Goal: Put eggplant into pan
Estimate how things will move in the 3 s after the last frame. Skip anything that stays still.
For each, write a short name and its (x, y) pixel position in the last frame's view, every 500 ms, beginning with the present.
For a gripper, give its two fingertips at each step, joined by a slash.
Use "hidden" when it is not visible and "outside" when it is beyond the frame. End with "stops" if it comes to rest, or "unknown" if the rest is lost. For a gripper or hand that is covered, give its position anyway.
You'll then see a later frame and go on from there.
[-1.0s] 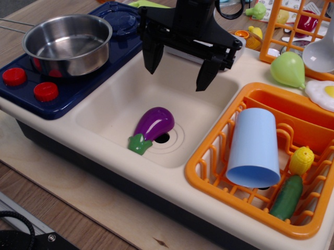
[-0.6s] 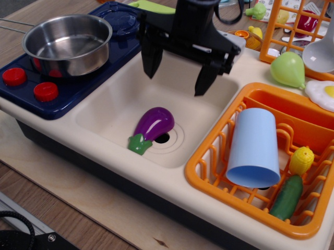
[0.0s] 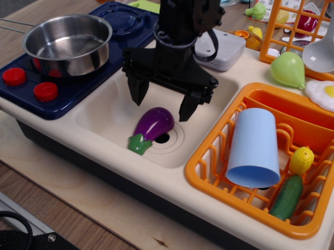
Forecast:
purple toy eggplant: (151, 129) (151, 129) (155, 126) (151, 118) (142, 108) (100, 69) (69, 17)
black robot gripper: (138, 105)/(182, 121) (136, 119)/(176, 136) (144, 120)/(176, 128) (137, 113)/(174, 121) (125, 102)/(168, 112) (83, 60)/(131, 73) (54, 11)/(102, 27)

